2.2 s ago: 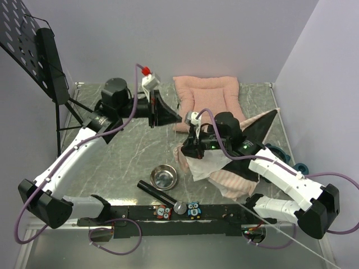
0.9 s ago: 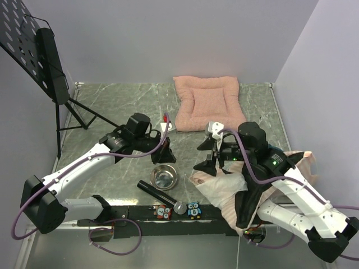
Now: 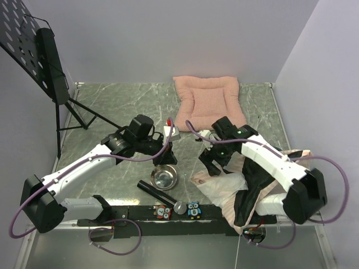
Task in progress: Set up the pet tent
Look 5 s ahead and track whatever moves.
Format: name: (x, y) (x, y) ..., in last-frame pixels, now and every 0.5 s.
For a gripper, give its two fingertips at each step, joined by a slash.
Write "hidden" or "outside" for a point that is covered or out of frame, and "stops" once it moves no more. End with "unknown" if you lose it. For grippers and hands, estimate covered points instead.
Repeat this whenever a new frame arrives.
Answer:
pink striped fabric pet tent: (247, 185) (247, 180) (248, 179) (249, 178) (251, 178) (254, 180) (254, 179) (252, 174) (249, 172) (247, 171) (245, 171)
thin white tent pole: (245, 199) (243, 195) (244, 195) (245, 195) (245, 193) (242, 195) (241, 195) (244, 193) stops
robot's left gripper: (177, 163)/(177, 163) (176, 164)/(176, 164) (176, 163)/(176, 163) (181, 166)/(181, 166) (190, 161)/(190, 161) (200, 148)/(200, 148) (201, 149)/(201, 149) (194, 168)/(194, 168) (197, 172)/(197, 172) (198, 174)/(198, 174) (199, 175)/(199, 175)
robot's right gripper: (211, 175)/(219, 162) (206, 165)/(206, 165) (197, 157)/(197, 157) (198, 161)/(198, 161) (194, 162)/(194, 162) (192, 159)/(192, 159) (193, 157)/(193, 157) (198, 156)/(198, 156) (202, 156)/(202, 156) stops

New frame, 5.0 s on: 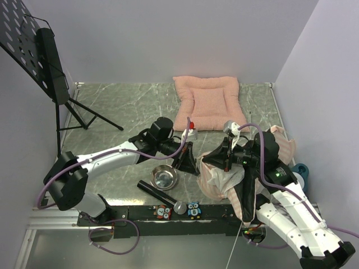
pink striped fabric pet tent: (245, 171) (243, 171) (243, 171) (245, 171) (247, 173) (248, 175) (247, 176) (248, 177) (250, 179) (247, 182) (247, 182)
thin white tent pole: (246, 191) (246, 191) (246, 191) (246, 191) (246, 190) (245, 189) (245, 189) (245, 189) (242, 186) (239, 185) (239, 185)
robot's left gripper: (199, 175)/(199, 175) (199, 176)/(199, 176) (202, 179)/(202, 179) (202, 179)/(202, 179) (201, 177)/(201, 177) (197, 176)/(197, 176) (197, 177)/(197, 177) (198, 175)/(198, 175) (193, 171)/(193, 177) (191, 154)/(191, 164) (195, 156)/(195, 160)
robot's right gripper: (202, 157)/(202, 157) (202, 158)/(202, 158) (202, 159)/(202, 159) (202, 162)/(202, 162) (204, 163)/(204, 163) (205, 169)/(208, 153) (207, 161)/(215, 145) (208, 159)/(210, 152) (209, 155)/(209, 155) stops

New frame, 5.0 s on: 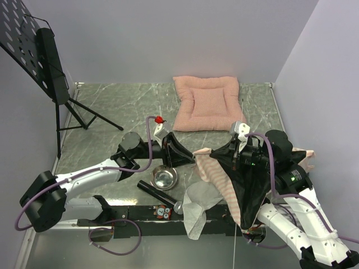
robot's left gripper: (195, 157)/(195, 161) (199, 166)/(199, 166) (200, 172)/(200, 172) (202, 174)/(202, 174) (202, 171)/(202, 171) (203, 177)/(203, 177) (203, 175)/(203, 175) (193, 176)/(193, 181) (199, 168)/(198, 174) (202, 177)/(202, 177) (202, 179)/(202, 179)
robot's right gripper: (209, 153)/(209, 153) (209, 154)/(209, 154) (209, 159)/(209, 159) (210, 163)/(210, 163) (210, 166)/(210, 166) stops

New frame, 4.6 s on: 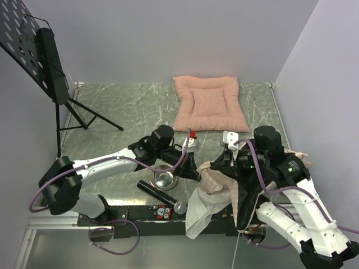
pink striped fabric pet tent: (246, 184) (247, 185) (243, 183) (237, 180) (234, 178) (231, 176) (229, 174) (229, 176) (226, 130) (220, 87) (219, 82)
thin white tent pole: (245, 185) (245, 184) (240, 183) (231, 181) (226, 180) (222, 180) (218, 179) (219, 179) (216, 133) (187, 77) (175, 62)
robot's left gripper: (200, 180)/(200, 180) (202, 179)/(202, 179) (199, 159)/(199, 159) (185, 158)/(185, 158) (178, 111)/(178, 111) (170, 140)/(170, 140) (176, 152)/(176, 152) (178, 152)/(178, 152) (174, 142)/(178, 157) (148, 108)/(163, 129) (144, 110)/(161, 125)
robot's right gripper: (210, 167)/(210, 166) (209, 169)/(209, 169) (209, 169)/(211, 151) (220, 141)/(236, 123) (229, 110)/(251, 97) (212, 109)/(231, 106) (224, 127)/(244, 128) (233, 140)/(251, 146) (226, 97)/(226, 97) (219, 44)/(219, 44) (226, 36)/(226, 36)

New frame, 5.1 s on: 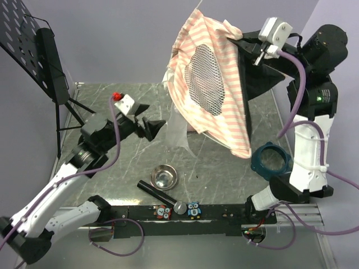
pink striped fabric pet tent: (219, 83) (231, 80) (226, 102) (218, 127) (212, 142) (207, 152) (209, 156) (203, 159) (202, 164) (206, 165) (216, 167)
thin white tent pole: (174, 62) (185, 56) (182, 76) (175, 98) (169, 120) (161, 131) (158, 137) (159, 150) (162, 159) (165, 161) (172, 163)
robot's left gripper: (149, 106)/(165, 119) (192, 78)/(194, 82) (226, 69)/(229, 74) (158, 120)/(166, 137) (147, 76)/(155, 94) (153, 67)/(157, 81) (162, 77)/(162, 77) (165, 103)/(165, 103) (169, 116)/(169, 116) (170, 121)/(170, 121) (169, 127)/(169, 127)
robot's right gripper: (228, 35)/(228, 35) (234, 28)/(234, 28) (223, 26)/(224, 26) (209, 94)/(209, 94) (198, 109)/(198, 109) (192, 123)/(192, 123) (190, 131)/(190, 131) (188, 139)/(189, 131) (180, 140)/(184, 128) (177, 144)/(180, 135) (179, 142)/(179, 141)

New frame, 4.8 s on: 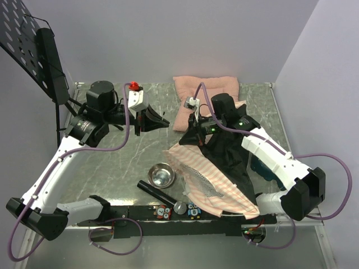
pink striped fabric pet tent: (214, 165) (220, 169) (219, 170) (216, 172) (210, 174) (209, 176) (208, 176) (208, 177) (209, 178) (211, 175) (211, 171)
thin white tent pole: (171, 163) (173, 163) (173, 164) (172, 169) (169, 183) (169, 189) (169, 189) (169, 190) (168, 191) (170, 187) (171, 184)
robot's left gripper: (169, 125)/(169, 125) (169, 128)/(169, 128) (168, 129)/(168, 129) (177, 134)/(177, 134) (176, 144)/(176, 144) (176, 150)/(176, 150) (177, 150)/(177, 150) (178, 151)/(178, 151) (178, 152)/(178, 152) (178, 150)/(178, 150) (168, 123)/(168, 123)
robot's right gripper: (179, 142)/(179, 142) (189, 144)/(193, 132) (193, 150)/(197, 142) (188, 139)/(188, 139) (187, 132)/(187, 132) (188, 132)/(188, 132) (187, 135)/(187, 135) (187, 136)/(187, 136) (187, 138)/(187, 138) (182, 143)/(182, 142) (185, 123)/(188, 108)

